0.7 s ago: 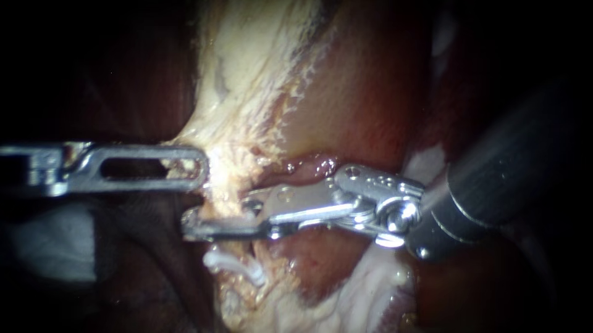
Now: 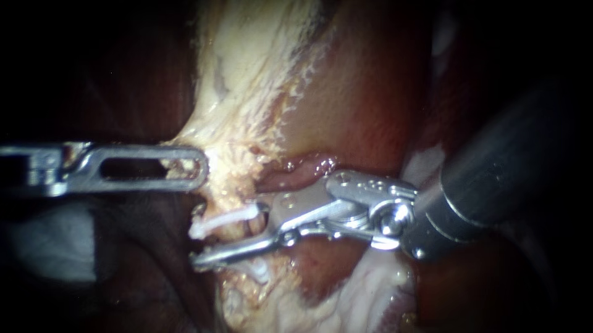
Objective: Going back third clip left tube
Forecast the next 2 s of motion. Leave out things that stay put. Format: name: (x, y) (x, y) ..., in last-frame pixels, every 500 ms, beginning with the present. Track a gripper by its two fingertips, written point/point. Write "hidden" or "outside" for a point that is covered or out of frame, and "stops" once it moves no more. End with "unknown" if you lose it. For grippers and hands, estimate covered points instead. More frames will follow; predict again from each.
white surgical clip: (224, 221) (222, 217) (222, 218) (241, 217) (267, 217)
white surgical clip: (238, 262) (239, 262) (238, 261) (249, 261) (263, 262)
pale gallbladder with tubes: (250, 116) (250, 116) (250, 116) (261, 116) (277, 116)
left gripper: (207, 168)/(203, 163) (208, 170)/(204, 165) (208, 169)/(204, 164) (232, 171)/(228, 166) (266, 175)/(262, 168)
right gripper: (198, 211)/(194, 264) (245, 198)/(235, 265) (320, 188)/(332, 259) (379, 170)/(393, 247) (377, 170)/(391, 246)

